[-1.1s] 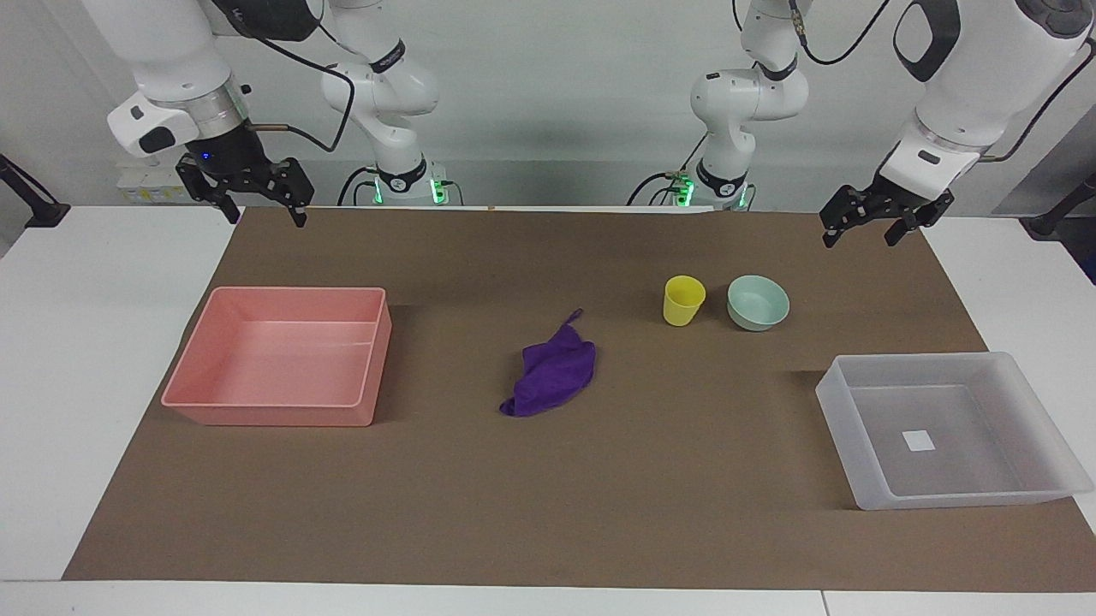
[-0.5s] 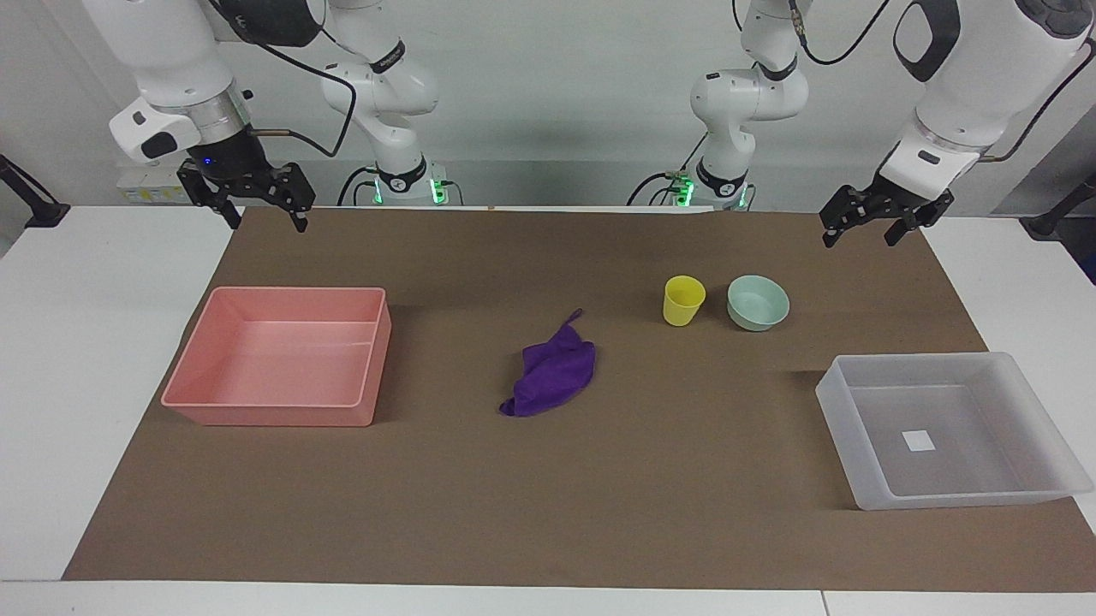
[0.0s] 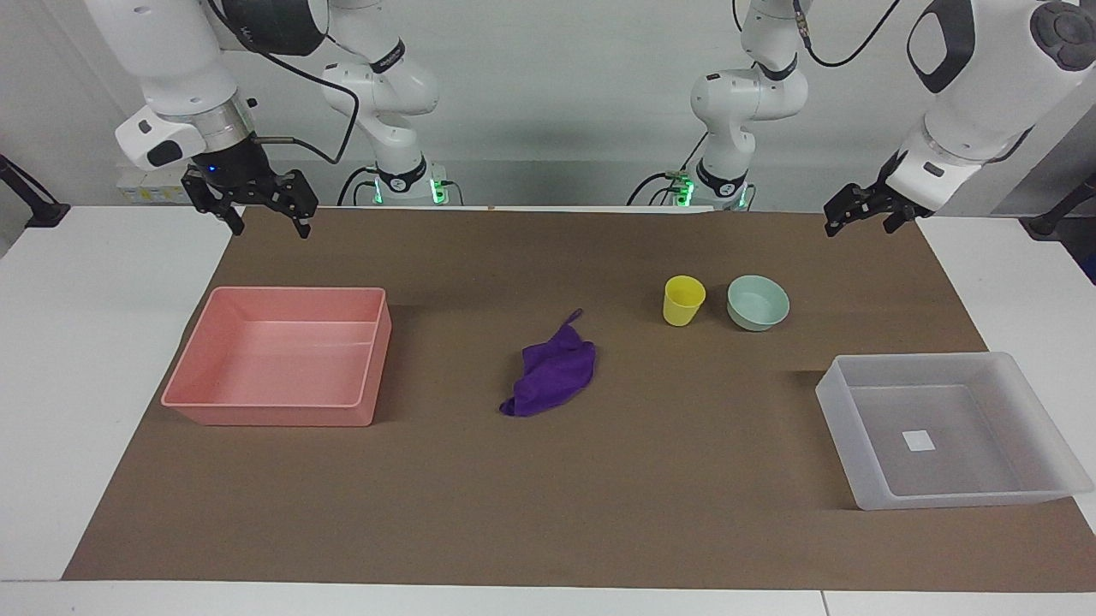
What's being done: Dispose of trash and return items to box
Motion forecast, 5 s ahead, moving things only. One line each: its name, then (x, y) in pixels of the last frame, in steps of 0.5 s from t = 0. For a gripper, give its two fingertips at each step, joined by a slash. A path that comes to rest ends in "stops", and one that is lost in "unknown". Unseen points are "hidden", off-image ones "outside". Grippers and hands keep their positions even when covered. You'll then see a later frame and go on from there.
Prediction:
purple cloth: (553, 370) (553, 370) (553, 370) (553, 370) (554, 371) (554, 373) (543, 376) (474, 341) (368, 300) (292, 311) (296, 341)
pale green bowl: (757, 303) (757, 303) (757, 303) (756, 303) (782, 293) (839, 280) (927, 361) (927, 412) (909, 429) stops
robot's left gripper: (832, 231)/(885, 227) (801, 265)/(849, 265) (772, 296)/(814, 296) (762, 305)/(788, 304) (788, 296)/(789, 296) (867, 281)/(868, 281) (947, 353)/(948, 353) (946, 409)/(946, 409) (921, 422)/(939, 417) (898, 366)/(945, 361) (779, 290)/(828, 290)
robot's right gripper: (242, 230)/(304, 233) (283, 245)/(344, 247) (409, 316)/(464, 318) (503, 371)/(552, 370) (517, 386)/(562, 384) (531, 386)/(541, 386) (530, 378)/(533, 378) (466, 331)/(469, 331) (346, 291)/(348, 292) (247, 305)/(250, 305) (277, 336)/(279, 336)

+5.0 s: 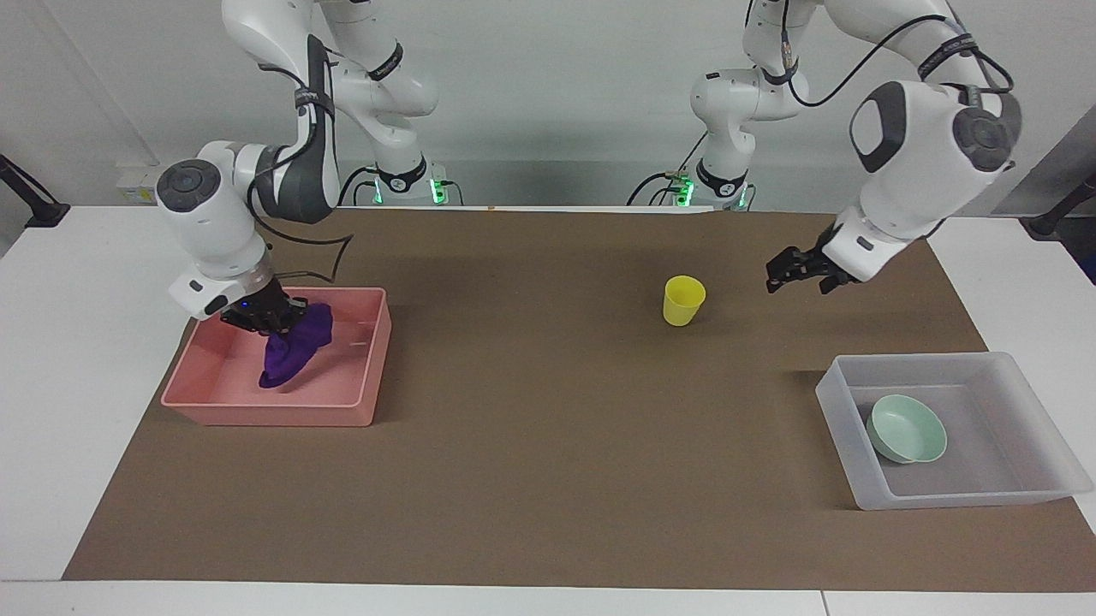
yellow cup: (683, 299) (683, 300) (687, 299) (700, 294) (724, 289) (871, 354) (917, 410) stops
robot's left gripper: (774, 289)/(823, 290) (683, 296)/(726, 301) (696, 304)/(709, 306) (734, 290)/(735, 290) (858, 300)/(860, 299) (957, 369)/(958, 368) (930, 402)/(932, 401) (926, 406)/(951, 398) (914, 337)/(968, 330) (830, 263)/(888, 258) (814, 238)/(870, 235)
robot's right gripper: (278, 337)/(280, 337) (286, 351)/(298, 350) (264, 337)/(320, 338) (285, 303)/(340, 312) (267, 232)/(325, 241) (252, 231)/(312, 235) (238, 214)/(301, 216) (239, 223)/(302, 224) stops

